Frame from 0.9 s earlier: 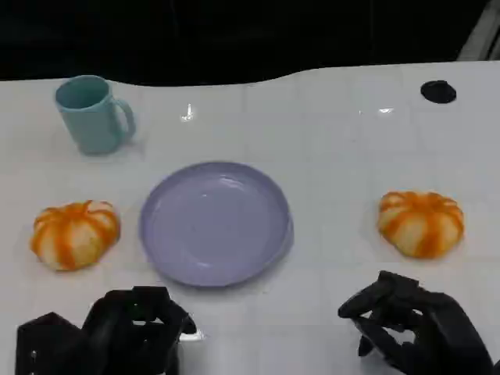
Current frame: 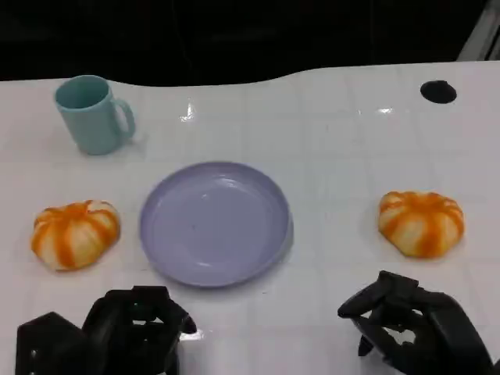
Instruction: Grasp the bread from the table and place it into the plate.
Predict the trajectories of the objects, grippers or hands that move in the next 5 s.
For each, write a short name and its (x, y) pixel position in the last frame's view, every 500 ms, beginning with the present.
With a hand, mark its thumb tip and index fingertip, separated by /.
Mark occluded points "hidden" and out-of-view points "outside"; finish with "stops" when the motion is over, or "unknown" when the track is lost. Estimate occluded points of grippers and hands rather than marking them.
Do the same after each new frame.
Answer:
orange striped bread roll: (421, 223) (421, 223) (421, 223) (421, 223) (421, 223) (421, 223) (421, 223) (420, 220) (416, 222) (409, 216) (355, 209)
right robot hand: (355, 319)/(341, 313) (360, 305)/(343, 278) (371, 294)/(354, 248) (387, 283)/(371, 222) (402, 273)/(388, 196) (410, 268)/(397, 188) (411, 266)/(399, 190) (411, 260)/(401, 193) (407, 255)/(397, 208) (402, 250)/(392, 207) (354, 245)/(339, 203)

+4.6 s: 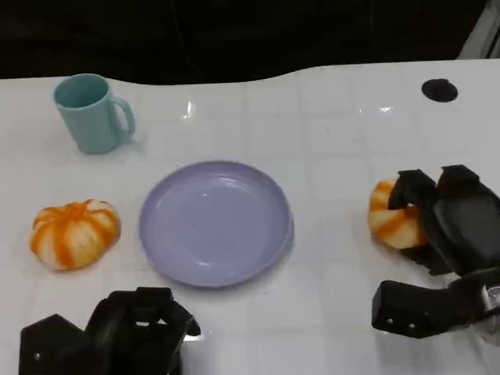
orange striped bread roll: (408, 214) (342, 208) (277, 201) (235, 197) (223, 207) (223, 227) stops
left robot hand: (174, 352)/(196, 333) (175, 354)/(196, 335) (176, 355)/(197, 337) (177, 359)/(199, 340) (180, 363)/(202, 345) (180, 363)/(202, 345) (183, 363)/(205, 345) stops
right robot hand: (402, 249)/(391, 206) (342, 244)/(326, 202) (282, 239)/(262, 198) (243, 236)/(219, 192) (234, 241)/(203, 194) (212, 233)/(185, 170) (220, 240)/(195, 172) (258, 245)/(231, 202) (316, 265)/(291, 252) (362, 299)/(341, 300) (372, 316)/(351, 314)

